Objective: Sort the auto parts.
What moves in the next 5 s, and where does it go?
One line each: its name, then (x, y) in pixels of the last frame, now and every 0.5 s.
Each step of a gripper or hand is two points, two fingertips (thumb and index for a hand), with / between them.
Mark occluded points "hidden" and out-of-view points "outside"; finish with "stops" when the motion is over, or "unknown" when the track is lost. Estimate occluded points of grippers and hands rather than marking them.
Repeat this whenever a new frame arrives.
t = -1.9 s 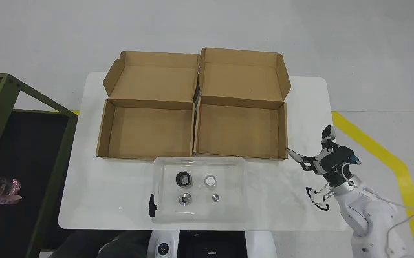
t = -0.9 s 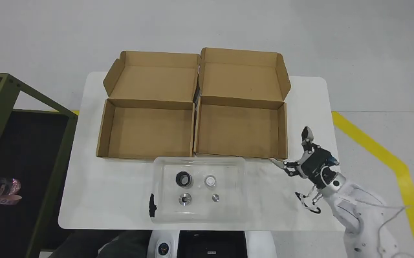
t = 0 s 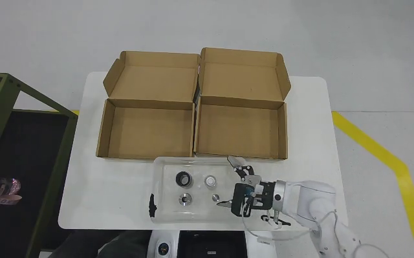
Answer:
small white bottle: (210, 181) (210, 181) (210, 181) (210, 181) (210, 181) (206, 183) (207, 178) (208, 164) (210, 144) (212, 125) (212, 116)
robot's right gripper: (218, 206)/(226, 158) (208, 215)/(212, 167) (205, 211)/(208, 165) (204, 202)/(208, 164) (203, 191)/(206, 169) (200, 190)/(201, 176) (195, 187)/(196, 170) (199, 168)/(203, 151) (207, 150)/(212, 133) (203, 129)/(209, 115) (204, 120)/(209, 108)

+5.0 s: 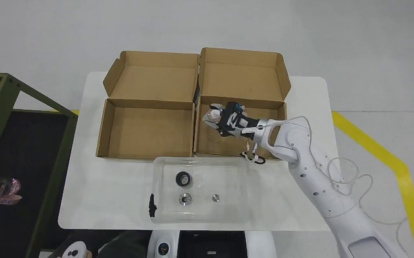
white handheld controller: (74, 253) (87, 248) (90, 247) (72, 255) hidden hidden hidden hidden hidden hidden hidden
human hand: (90, 252)/(59, 257) (102, 245)/(74, 246) (105, 243)/(77, 244) outside outside outside outside outside outside outside outside
robot's right gripper: (204, 120)/(209, 108) (206, 118)/(212, 108) (206, 118)/(213, 106) (205, 126)/(219, 95) (209, 155)/(221, 109) (210, 194)/(216, 146) (212, 209)/(213, 162) (214, 215)/(211, 170) (215, 207)/(211, 176) (216, 207)/(211, 180) (215, 205)/(211, 185)

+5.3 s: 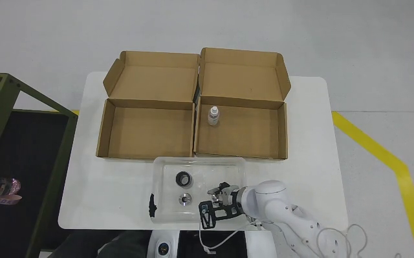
small silver metal plug: (215, 197) (211, 193) (208, 190) (214, 172) (220, 155) (224, 139) (226, 130) hidden hidden hidden hidden
white handheld controller: hidden hidden hidden hidden hidden hidden hidden (87, 255) (94, 250) (97, 248) hidden
robot's right gripper: (214, 202)/(211, 189) (210, 197)/(209, 191) (204, 190)/(203, 184) (206, 175)/(206, 169) (215, 157)/(216, 150) (217, 141)/(219, 134) (221, 127)/(223, 121) (226, 123)/(227, 118) (227, 123)/(229, 118) (226, 126)/(229, 117) (223, 126)/(228, 109)

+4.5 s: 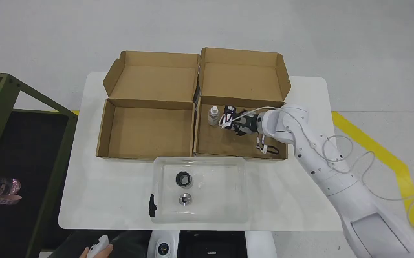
black cylindrical bushing: (184, 179) (184, 179) (184, 179) (184, 179) (184, 179) (184, 179) (184, 179) (183, 179) (177, 180) (175, 178) (176, 171)
robot's right gripper: (226, 126)/(229, 117) (223, 126)/(228, 109) (221, 138)/(226, 117) (202, 165)/(206, 142) (185, 191)/(186, 166) (181, 193)/(181, 166) (182, 193)/(182, 164) (180, 192)/(179, 163) (176, 189)/(175, 172) (172, 188)/(171, 169) (173, 181)/(173, 159)

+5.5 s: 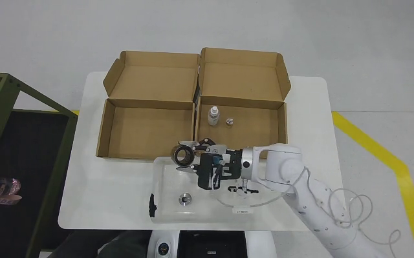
black cylindrical bushing: (183, 155) (183, 143) (177, 134) (172, 126) (172, 121) (174, 120) (175, 119) (176, 119) stops
white handheld controller: hidden hidden hidden (36, 245) (43, 237) (46, 233) (50, 229) (51, 229) (38, 236) (21, 252) hidden
human hand: outside outside outside (53, 239)/(20, 249) (60, 230)/(30, 238) (61, 226)/(35, 233) (65, 223)/(40, 229) (66, 223)/(41, 229) (55, 229)/(27, 238) (37, 247)/(8, 254) outside
robot's right gripper: (177, 166)/(180, 143) (178, 152)/(182, 130) (171, 144)/(176, 123) (165, 134)/(170, 116) (167, 126)/(171, 109) (168, 126)/(172, 110) (167, 126)/(171, 110) (169, 126)/(173, 111) (164, 125)/(169, 103) (154, 141)/(158, 114) (163, 174)/(165, 142)

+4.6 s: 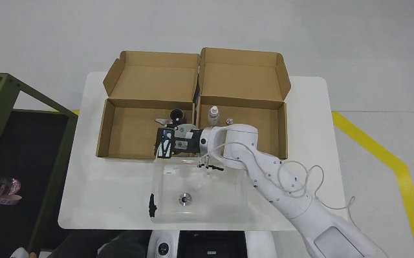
silver flanged metal ring: (185, 199) (185, 199) hidden hidden (185, 199) (185, 199) (183, 198) (178, 195) (173, 184) (171, 171) (167, 160)
robot's right gripper: (155, 147)/(159, 119) (166, 181)/(167, 148) (174, 204)/(172, 170) (178, 212)/(175, 180) (182, 212)/(178, 181) (182, 211)/(179, 183) (179, 204)/(178, 191) (173, 201)/(171, 187) (169, 190)/(168, 175) (166, 178)/(166, 162) (160, 167)/(161, 150)

